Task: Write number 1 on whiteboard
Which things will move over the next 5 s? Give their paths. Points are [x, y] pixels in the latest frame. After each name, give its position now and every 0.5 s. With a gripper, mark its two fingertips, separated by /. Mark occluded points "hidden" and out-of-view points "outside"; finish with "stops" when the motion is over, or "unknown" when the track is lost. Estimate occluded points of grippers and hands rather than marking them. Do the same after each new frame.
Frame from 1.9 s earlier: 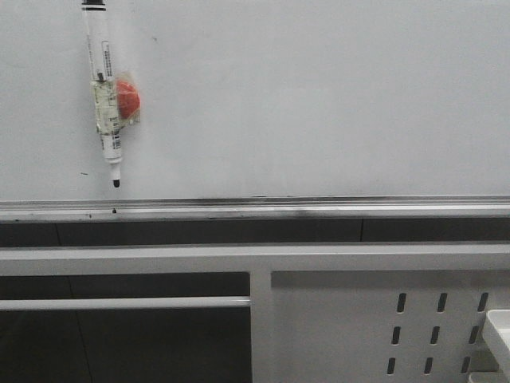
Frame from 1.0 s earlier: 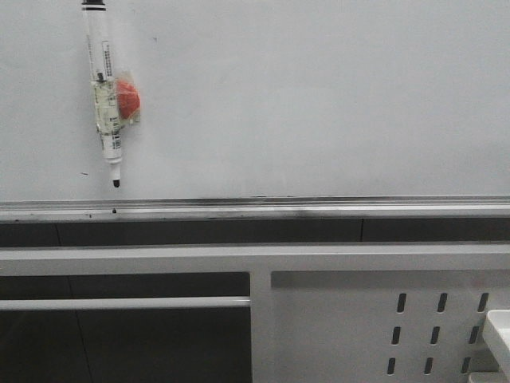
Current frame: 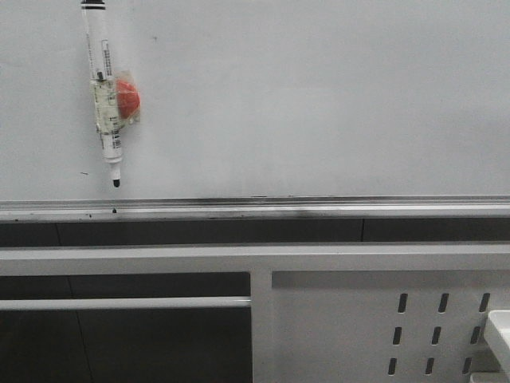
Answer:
white marker with taped red magnet: [106, 92] [106, 92] [106, 92] [106, 92] [106, 92] [132, 97] [220, 132] [230, 140] [240, 148] [239, 146] [253, 101]
left gripper: outside outside [21, 136]/[98, 113] [59, 182]/[114, 156] [102, 183]/[137, 160] [112, 205]/[160, 166] [217, 214]/[195, 185] [215, 214]/[197, 182] [214, 213]/[199, 178] [210, 209]/[194, 171] [128, 132]/[108, 84]
right gripper: outside outside outside outside outside outside outside outside [250, 132]/[266, 147] [248, 129]/[264, 143] [265, 79]/[280, 95]

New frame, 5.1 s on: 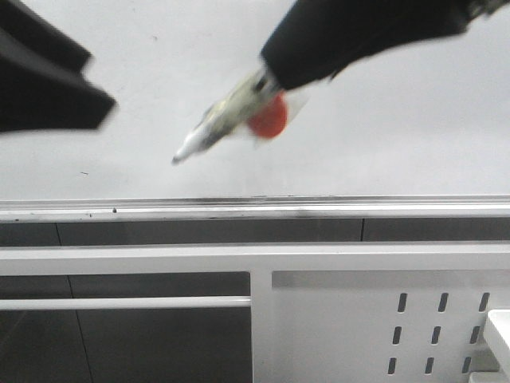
white marker with taped red magnet: [257, 90] [360, 2] [389, 0] [361, 10] [359, 63] [312, 91] [271, 94] [234, 80] [208, 73] [176, 78] [144, 83]
left gripper: [108, 113]/[87, 62] outside outside outside outside outside [119, 199]/[101, 150] [203, 177]/[177, 125] [202, 178]/[165, 121] [173, 174]/[145, 132] [144, 170]/[124, 143]
right gripper: [269, 67]/[284, 83] outside outside [379, 0]/[386, 8] [371, 45]/[379, 61] [321, 72]/[334, 86] [279, 69]/[294, 83] [241, 44]/[261, 61] [229, 32]/[249, 49] outside outside

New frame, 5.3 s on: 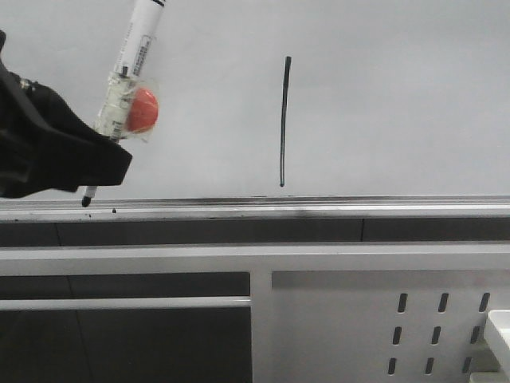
white marker with taped red magnet: [125, 86] [132, 61] [140, 35] [155, 47] [162, 38] [118, 35] [77, 50] [93, 95] [99, 103] [103, 108] [104, 101]
left gripper: [127, 168]/[112, 150] [134, 144]/[119, 126] [142, 121]/[127, 102] [146, 133]/[131, 113] [173, 139]/[154, 124] [132, 134]/[141, 120] [86, 143]/[124, 127] [95, 181]/[129, 164] [102, 179]/[131, 169] [107, 176]/[132, 171] [114, 175]/[136, 166]

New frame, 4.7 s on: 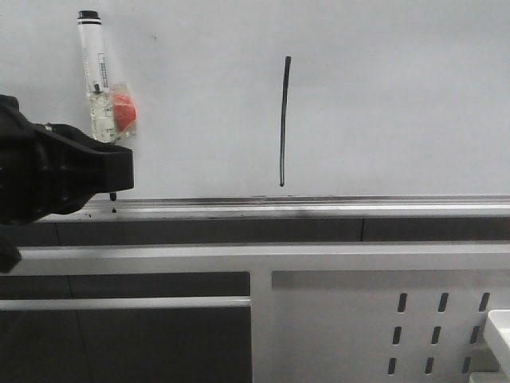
left gripper: [107, 172]/[132, 168] [119, 177]/[139, 164] [97, 207]/[105, 191] [64, 229]/[65, 217] [58, 234]/[59, 224] [94, 199]/[106, 190] [116, 81]/[165, 76] [16, 6]/[47, 3] outside outside outside

